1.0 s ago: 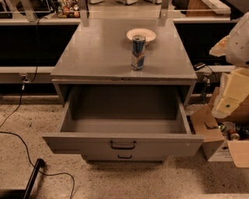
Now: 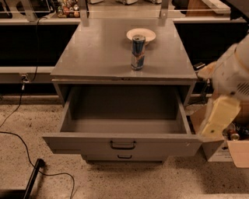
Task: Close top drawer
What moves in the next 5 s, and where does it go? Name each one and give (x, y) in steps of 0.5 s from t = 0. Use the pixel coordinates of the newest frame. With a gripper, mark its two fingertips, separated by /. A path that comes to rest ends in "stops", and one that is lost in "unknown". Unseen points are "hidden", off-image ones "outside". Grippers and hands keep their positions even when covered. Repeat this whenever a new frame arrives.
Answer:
gray drawer with black handle: (123, 120) (123, 120) (123, 120) (123, 120) (123, 120) (123, 120) (123, 120) (123, 120) (123, 120) (124, 111) (124, 107)
white gripper with yellow fingers: (198, 74)/(203, 139) (184, 103)/(187, 167) (177, 113)/(181, 177) (168, 126)/(169, 177) (162, 139)/(162, 171) (157, 153)/(157, 164) (153, 155)/(153, 160) (153, 152)/(154, 156) (153, 145)/(153, 150) (150, 132)/(151, 137) (149, 126)/(149, 131)

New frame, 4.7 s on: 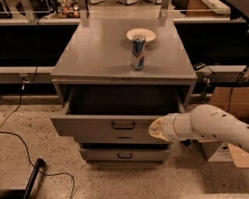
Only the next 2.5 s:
gray drawer with black handle: (124, 108) (124, 107) (124, 104) (124, 100) (124, 96) (124, 96)
white gripper with yellow fingers: (149, 128)/(150, 132) (149, 126)/(149, 130) (149, 120)/(149, 124) (150, 113)/(150, 117) (151, 106)/(151, 110) (150, 109)/(150, 113)

